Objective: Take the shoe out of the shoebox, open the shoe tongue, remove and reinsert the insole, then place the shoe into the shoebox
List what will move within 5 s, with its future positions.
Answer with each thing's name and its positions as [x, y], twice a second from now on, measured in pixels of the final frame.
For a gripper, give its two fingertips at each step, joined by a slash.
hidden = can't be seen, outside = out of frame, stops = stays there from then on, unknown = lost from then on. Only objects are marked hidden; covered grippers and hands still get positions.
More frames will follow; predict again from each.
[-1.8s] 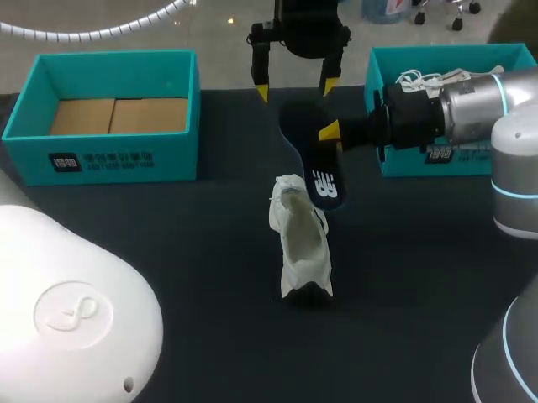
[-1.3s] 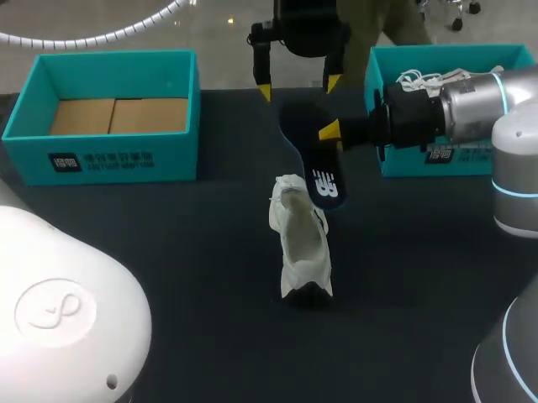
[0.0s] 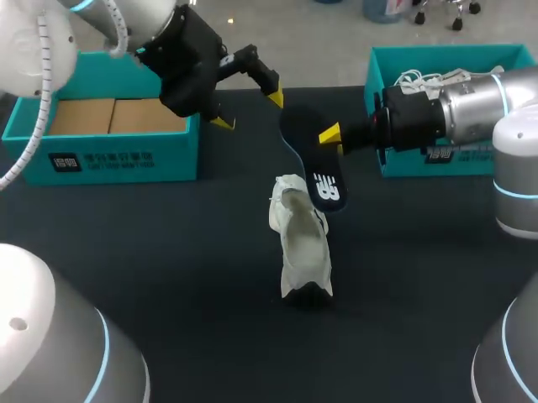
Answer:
black insole: [313, 155] [314, 158] [317, 156] [320, 147] [322, 132] [315, 133] [311, 135] [313, 136] [315, 138] [316, 139] [315, 144]
left gripper: [234, 129]/[282, 107] [245, 135]/[284, 105] [261, 137]/[288, 100] [260, 141]/[278, 102] [270, 142]/[280, 105] [287, 134]/[292, 108] [297, 134]/[302, 113] [301, 134]/[306, 118] [304, 133]/[309, 122] [306, 132]/[311, 126] [305, 136]/[310, 129]
right gripper: [319, 140]/[323, 147] [319, 144]/[323, 150] [322, 142]/[325, 149] [326, 132]/[329, 139] [330, 118]/[333, 125] [321, 120]/[324, 127] [317, 121]/[321, 128] [329, 120]/[334, 136] [344, 118]/[351, 146] [361, 116]/[369, 154] [388, 113]/[399, 155]

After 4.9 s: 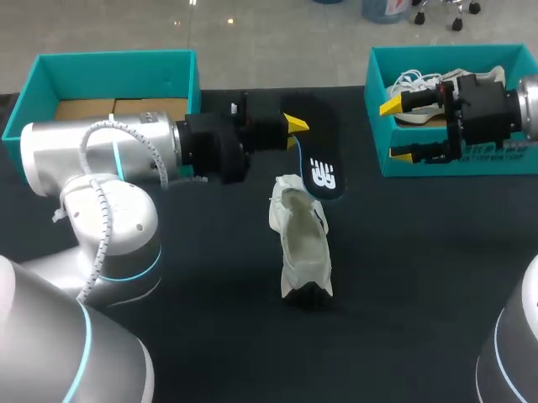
black insole: [314, 143] [317, 147] [321, 148] [323, 149] [326, 145] [324, 144] [332, 151] [316, 178] [302, 204] [296, 225] [291, 246]
left gripper: [304, 135]/[309, 128] [308, 138]/[313, 131] [311, 139]/[316, 132] [313, 140]/[318, 133] [314, 139]/[319, 130] [312, 138]/[318, 129] [320, 145]/[325, 137] [308, 173]/[313, 165] [297, 199]/[301, 192] [290, 222]/[294, 214] [283, 244]/[288, 236]
right gripper: [379, 112]/[390, 154] [424, 121]/[436, 159] [450, 137]/[467, 174] [455, 154]/[478, 191] [456, 159]/[479, 196] stops

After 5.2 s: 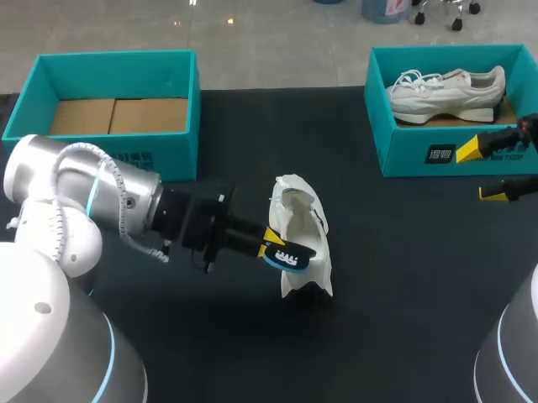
black insole: [289, 254] [290, 250] [291, 245] [294, 244] [297, 244] [300, 244] [303, 242] stops
left gripper: [280, 253]/[285, 245] [281, 248]/[286, 241] [283, 244]/[287, 237] [286, 243]/[290, 236] [289, 243]/[293, 236] [293, 243]/[296, 237] [296, 239]/[300, 233] [300, 240]/[303, 234] [305, 240]/[308, 234] [304, 243]/[306, 237] [300, 241]/[303, 235]

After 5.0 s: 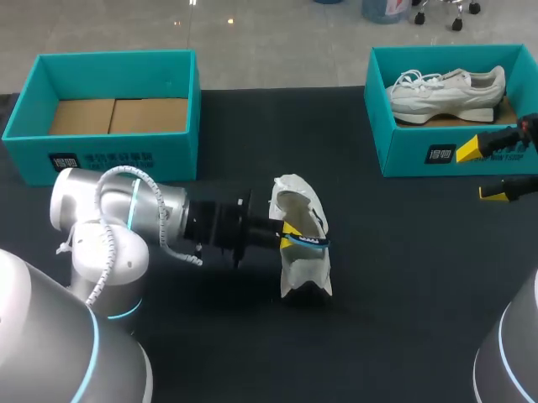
black insole: [307, 243] [306, 246] [306, 248] [305, 244] [301, 238] [303, 240] [303, 238] [303, 231] stops

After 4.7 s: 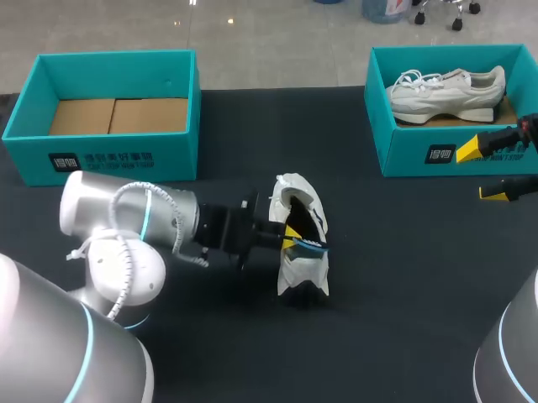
left gripper: [299, 242]/[302, 237] [299, 244]/[304, 231] [300, 244]/[306, 232] [304, 241]/[306, 236] [305, 240]/[307, 234] [306, 243]/[309, 237] [307, 245]/[310, 239] [300, 251]/[307, 228] [293, 248]/[297, 240] [290, 242]/[293, 239] [288, 237]/[292, 234]

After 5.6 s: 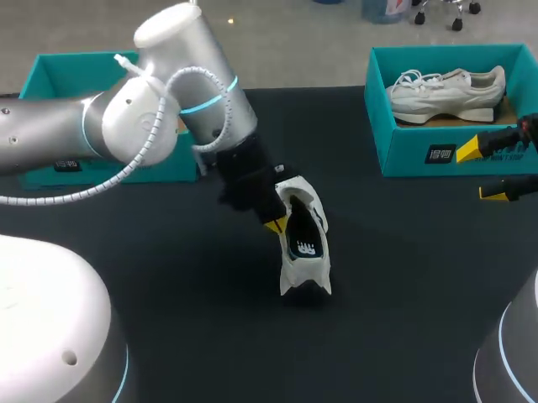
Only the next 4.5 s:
left gripper: [280, 234]/[284, 233] [295, 243]/[298, 243] [301, 258]/[305, 257] [307, 261]/[311, 260] [304, 263]/[308, 262] [305, 261]/[309, 260] [306, 264]/[310, 264] [305, 253]/[309, 252] [303, 246]/[307, 245] [283, 233]/[321, 230]

